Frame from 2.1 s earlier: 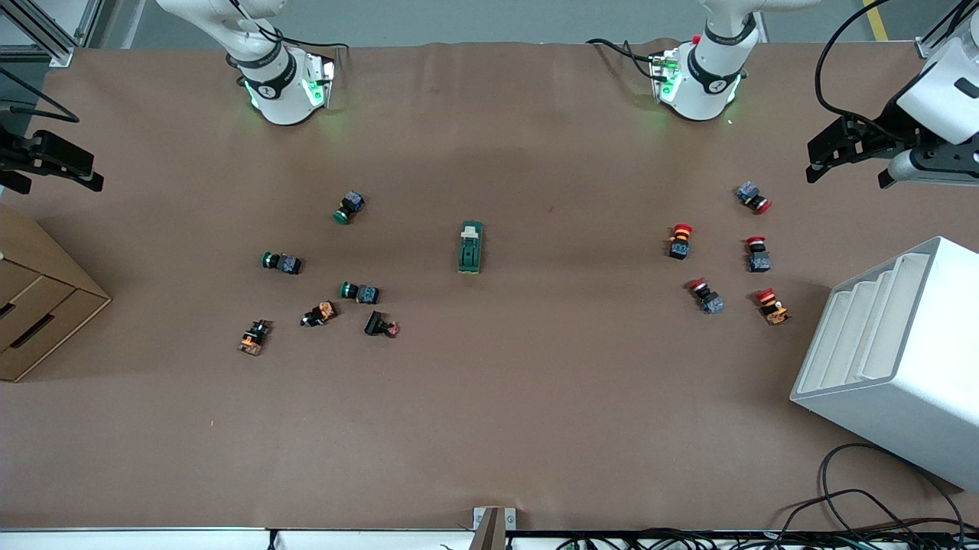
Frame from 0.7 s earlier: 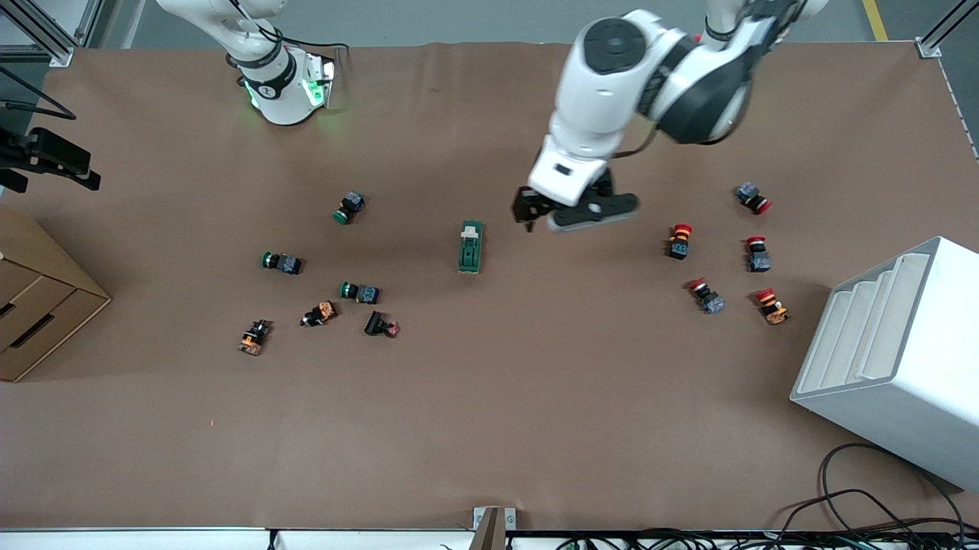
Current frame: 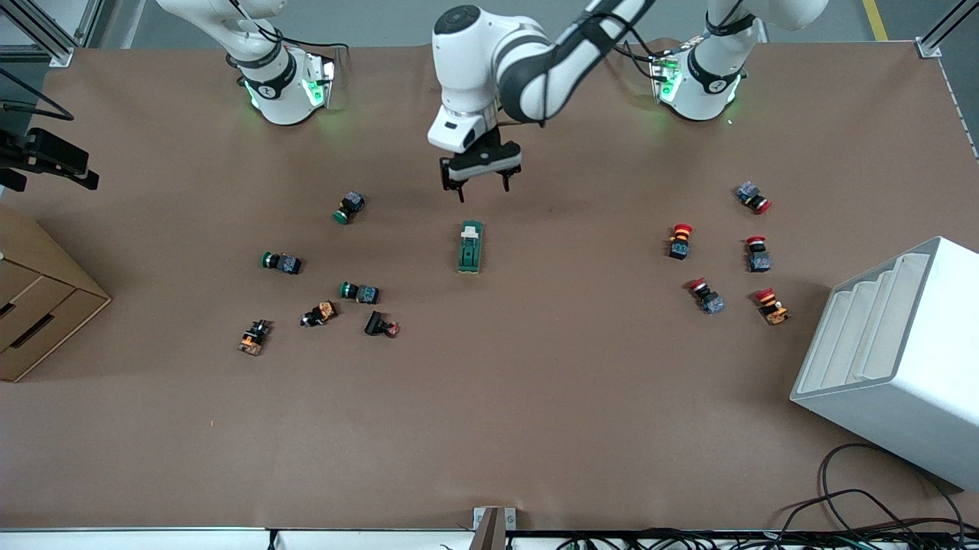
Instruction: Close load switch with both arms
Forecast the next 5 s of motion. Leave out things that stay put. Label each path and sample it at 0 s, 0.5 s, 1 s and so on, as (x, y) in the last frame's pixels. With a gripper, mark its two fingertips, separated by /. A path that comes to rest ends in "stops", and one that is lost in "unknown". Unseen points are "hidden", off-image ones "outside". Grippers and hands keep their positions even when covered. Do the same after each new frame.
robot's left gripper: (463, 199)/(505, 189) (459, 205)/(497, 197) (458, 212)/(494, 208) (460, 219)/(496, 216) (462, 227)/(498, 224) stops
robot's right gripper: (28, 186)/(95, 184) (52, 238)/(115, 237) (120, 251)/(173, 266) (288, 239)/(327, 270) (384, 230)/(415, 263) (449, 220)/(471, 253) (463, 219)/(486, 250) (465, 223)/(487, 253) (469, 226)/(491, 256) (469, 229)/(491, 259) (465, 251)/(486, 283)

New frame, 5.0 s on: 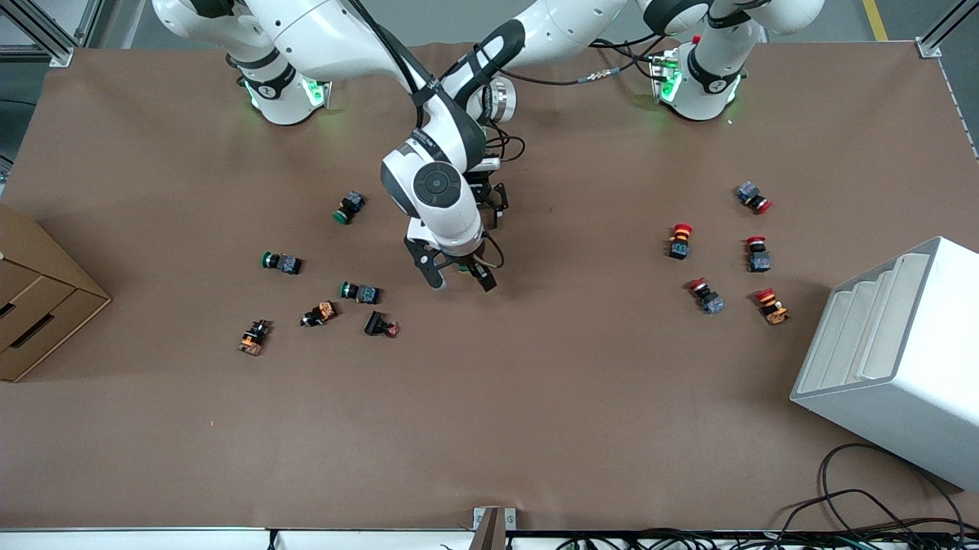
robot's left gripper: (459, 232)/(495, 229) (459, 232)/(495, 229) (456, 236)/(493, 233) (456, 237)/(492, 234) (455, 237)/(492, 234) (455, 237)/(492, 234) (458, 244)/(496, 237) (447, 258)/(489, 246) (513, 296)/(565, 281) (636, 313)/(695, 297) (761, 298)/(827, 288)
robot's right gripper: (465, 252)/(486, 283) (464, 254)/(485, 285) (466, 260)/(487, 291) (466, 266)/(487, 297) (465, 268)/(486, 299) (460, 281)/(481, 313) (377, 308)/(410, 338) (220, 307)/(269, 318) (130, 289)/(185, 290) (98, 275)/(156, 274) (70, 272)/(131, 272)

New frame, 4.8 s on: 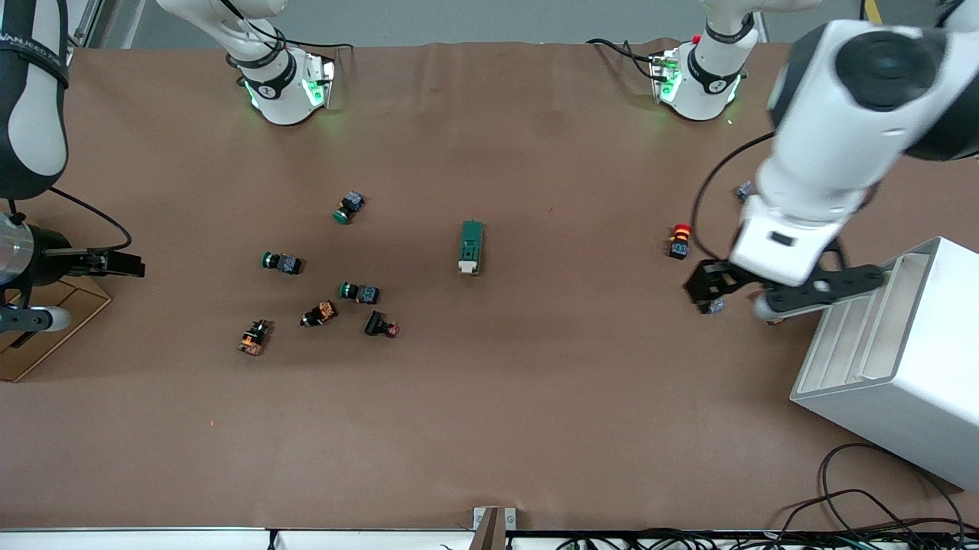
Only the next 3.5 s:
robot's left gripper: (705, 307)/(766, 291) (807, 284)/(876, 279) (846, 233)/(919, 235) (855, 175)/(925, 180) (828, 166)/(895, 170) (824, 160)/(892, 165) (823, 163)/(891, 167) (825, 174)/(892, 179)
robot's right gripper: (82, 270)/(140, 271) (67, 272)/(128, 272) (70, 245)/(131, 247) (41, 218)/(107, 220) (31, 193)/(97, 194) (23, 159)/(92, 160) (21, 152)/(88, 153) (29, 156)/(94, 155)

